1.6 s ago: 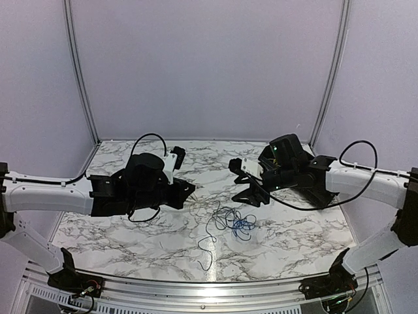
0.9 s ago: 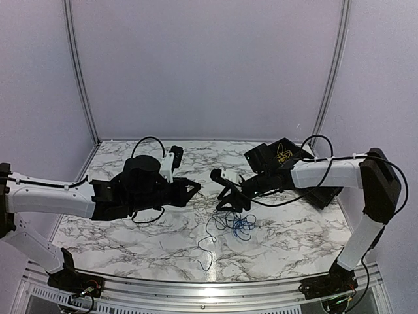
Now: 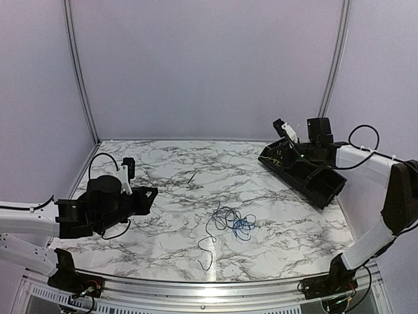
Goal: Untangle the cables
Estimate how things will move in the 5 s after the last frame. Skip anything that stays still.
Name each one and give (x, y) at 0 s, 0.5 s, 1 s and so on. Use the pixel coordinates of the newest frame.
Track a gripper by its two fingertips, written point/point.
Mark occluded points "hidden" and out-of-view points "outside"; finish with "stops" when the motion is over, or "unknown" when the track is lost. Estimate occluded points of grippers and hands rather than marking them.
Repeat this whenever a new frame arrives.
yellow cable: (204, 176) (195, 176) (189, 176) (196, 174) (207, 183) (210, 185) (210, 186) (208, 185) (226, 156) (252, 135) (278, 118)
robot's left gripper: (156, 191)/(156, 191) (140, 188)/(140, 188) (134, 189)/(134, 189) (163, 173)/(163, 173) (179, 171)/(179, 171) (179, 172)/(179, 172) (178, 176)/(178, 176) (182, 178)/(182, 178) (180, 178)/(191, 176) (189, 148)/(202, 147) (174, 174)/(184, 172)
robot's right gripper: (269, 153)/(269, 153) (282, 149)/(282, 149) (265, 160)/(265, 160) (235, 156)/(235, 156) (216, 180)/(219, 174) (224, 181)/(228, 172) (228, 185)/(233, 176) (223, 178)/(224, 177) (241, 142)/(241, 142) (269, 100)/(269, 100) (292, 99)/(292, 99)

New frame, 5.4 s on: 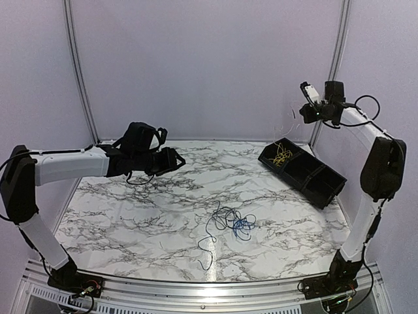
yellow cable: (287, 125) (289, 135) (290, 141) (287, 146) (283, 151) (278, 154) (277, 152) (276, 153) (277, 155) stops
robot's right gripper: (301, 112)/(301, 112) (305, 122)/(305, 122) (309, 128)/(309, 128) (304, 137)/(304, 137) (292, 141)/(292, 141) (283, 154)/(283, 154) (272, 151)/(272, 151) (279, 155)/(279, 155) (286, 155)/(289, 155) (279, 141)/(288, 137) (278, 152)/(284, 149)

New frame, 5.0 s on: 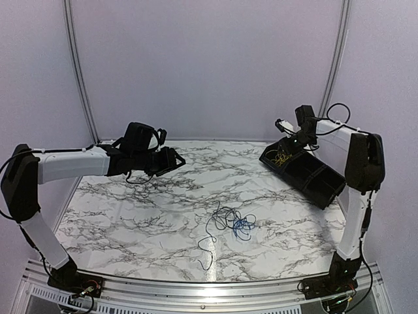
bright blue cable: (242, 226) (242, 226) (242, 226) (242, 226) (242, 226) (241, 226) (240, 219) (237, 191) (239, 190) (243, 171) (250, 145)
dark blue cable: (214, 235) (214, 235) (214, 235) (214, 235) (214, 235) (214, 235) (215, 233) (221, 221) (221, 218) (225, 213) (227, 211)
black cable: (229, 218) (229, 218) (229, 218) (229, 218) (229, 218) (229, 218) (228, 217) (228, 208) (235, 208) (240, 210) (240, 213)
robot's left gripper: (175, 166)/(184, 162) (175, 166)/(185, 162) (176, 166)/(185, 162) (171, 165)/(190, 161) (163, 138)/(189, 148) (162, 152)/(184, 164) (171, 156)/(188, 167) (202, 179)/(215, 192) (230, 185)/(243, 194) (239, 190)/(245, 194) (225, 209)/(229, 211)
robot's right gripper: (278, 152)/(285, 149) (280, 156)/(280, 156) (280, 156)/(283, 155) (284, 130)/(293, 125) (246, 193)/(249, 183) (228, 221)/(228, 210) (227, 208)/(227, 208) (229, 173)/(229, 173) (234, 171)/(234, 171) (245, 134)/(245, 134) (261, 70)/(261, 69)

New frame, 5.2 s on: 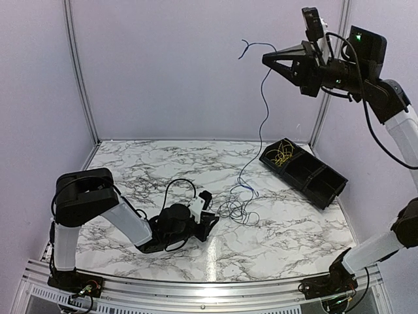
bright blue cable: (253, 134) (238, 149) (239, 154) (238, 155) (255, 122) (265, 97) (262, 117) (268, 134) (261, 147) (255, 159) (252, 162)
dark blue cable: (227, 212) (223, 212) (225, 213) (225, 215) (225, 218) (223, 220) (220, 220) stops
robot's left gripper: (214, 216)/(218, 219) (203, 206)/(214, 216) (214, 204)/(227, 216) (221, 207)/(228, 210) (228, 223)/(228, 223) (221, 229)/(222, 229) (207, 202)/(219, 209) (203, 171)/(220, 179) (218, 173)/(236, 175) (241, 182)/(256, 178) (239, 186)/(244, 183)
robot's right gripper: (264, 59)/(264, 59) (246, 88)/(246, 88) (246, 87)/(246, 87) (245, 91)/(245, 91) (259, 62)/(259, 62) (274, 42)/(274, 42) (263, 86)/(263, 85) (274, 101)/(274, 101) (276, 107)/(276, 107) (259, 117)/(259, 117) (253, 124)/(254, 124)

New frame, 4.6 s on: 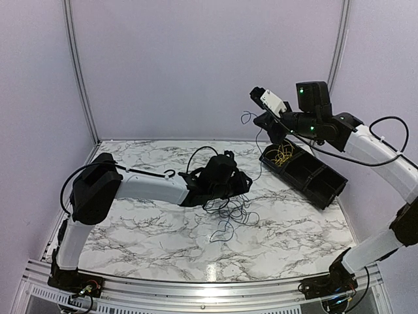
bright blue cable: (253, 162) (251, 163) (250, 167) (248, 166) (246, 163) (279, 120) (296, 103) (294, 115) (312, 135) (315, 139) (318, 144)
robot's left gripper: (243, 184)/(250, 181) (238, 190)/(245, 186) (239, 193)/(245, 189) (240, 190)/(242, 189) (236, 190)/(238, 189) (231, 192)/(234, 190) (235, 187)/(241, 185) (218, 156)/(229, 154) (199, 160)/(212, 163) (184, 162)/(197, 165) (184, 163)/(196, 166)
robot's right gripper: (255, 121)/(255, 121) (254, 124)/(254, 124) (253, 124)/(253, 124) (251, 124)/(251, 124) (248, 120)/(248, 120) (275, 51)/(275, 51) (289, 55)/(289, 55) (304, 78)/(304, 78) (327, 83)/(327, 83) (327, 102)/(327, 102) (322, 107)/(322, 107)

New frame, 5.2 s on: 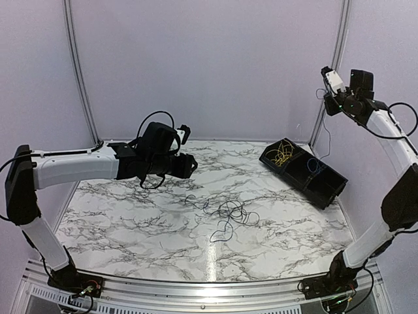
bright blue cable: (319, 145) (313, 141) (308, 157) (305, 164) (302, 170) (301, 172) (300, 171) hidden hidden hidden hidden
dark blue cable: (215, 218) (215, 218) (215, 218) (215, 218) (215, 218) (215, 218) (215, 218) (215, 218) (215, 218) (219, 210) (226, 199)
robot's left gripper: (184, 163)/(196, 166) (185, 164)/(198, 167) (186, 165)/(199, 168) (187, 167)/(199, 170) (187, 167)/(199, 170) (187, 169)/(200, 172) (187, 169)/(200, 172) (190, 173)/(202, 176) (200, 203)/(211, 206) (206, 202)/(208, 202) (219, 160)/(220, 160)
robot's right gripper: (325, 98)/(325, 98) (323, 101)/(323, 101) (313, 126)/(313, 126) (304, 153)/(304, 153) (305, 164)/(305, 164) (303, 168)/(304, 168) (308, 149)/(317, 145) (259, 185)/(262, 175) (251, 199)/(253, 189) (252, 199)/(254, 188) (252, 195)/(255, 184)

